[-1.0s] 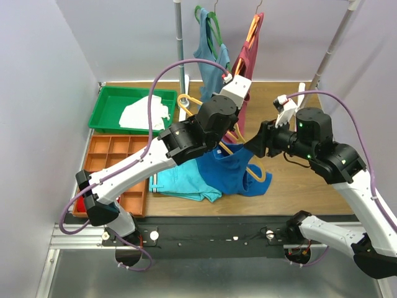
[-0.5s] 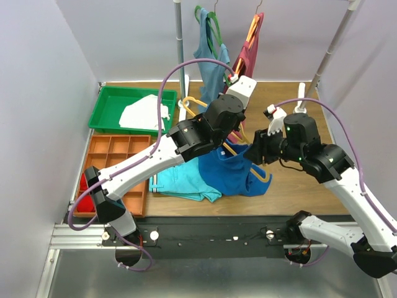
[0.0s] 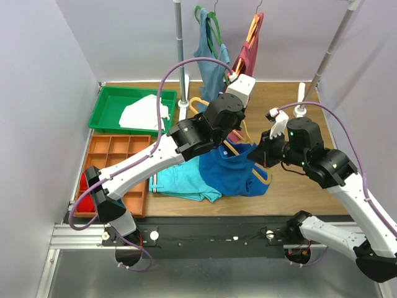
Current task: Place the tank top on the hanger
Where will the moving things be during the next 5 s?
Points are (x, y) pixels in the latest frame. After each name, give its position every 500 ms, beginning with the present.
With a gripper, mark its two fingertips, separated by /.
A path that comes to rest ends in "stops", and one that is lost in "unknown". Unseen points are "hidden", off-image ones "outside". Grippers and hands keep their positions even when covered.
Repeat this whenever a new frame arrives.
royal blue tank top: (233, 168) (234, 164) (239, 165) (267, 153) (261, 135) (274, 122) (271, 91) (271, 86) (270, 80) (268, 82) (267, 83)
yellow hanger: (233, 138) (248, 138) (258, 143) (296, 124) (277, 96) (293, 84) (293, 56) (291, 49) (286, 41) (282, 46) (282, 47)
robot's left gripper: (237, 107)/(239, 108) (217, 110)/(233, 116) (206, 115)/(220, 120) (204, 118)/(216, 122) (200, 124)/(212, 129) (191, 132)/(203, 136) (186, 138)/(197, 144) (184, 140)/(196, 146) (182, 140)/(194, 146) (180, 141)/(191, 146) (176, 139)/(189, 143)
robot's right gripper: (250, 154)/(250, 154) (257, 158)/(257, 158) (268, 165)/(268, 165) (300, 152)/(300, 152) (278, 116)/(278, 116) (293, 103)/(293, 103) (291, 76)/(291, 76) (286, 70)/(286, 70) (285, 59)/(285, 59) (279, 65)/(279, 65) (275, 67)/(284, 69)

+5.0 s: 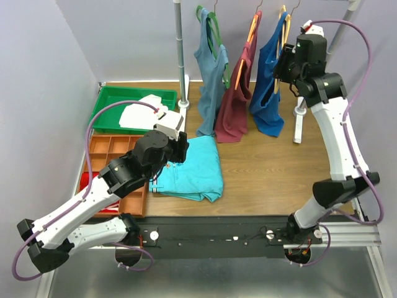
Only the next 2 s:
robot's left gripper: (176, 139)/(188, 143) (177, 141)/(192, 146) (175, 165)/(191, 168) (174, 170)/(191, 170) (173, 169)/(190, 169)
robot's right gripper: (275, 68)/(287, 71) (274, 95)/(295, 102) (250, 156)/(265, 162) (248, 160)/(262, 166) (248, 160)/(262, 166)

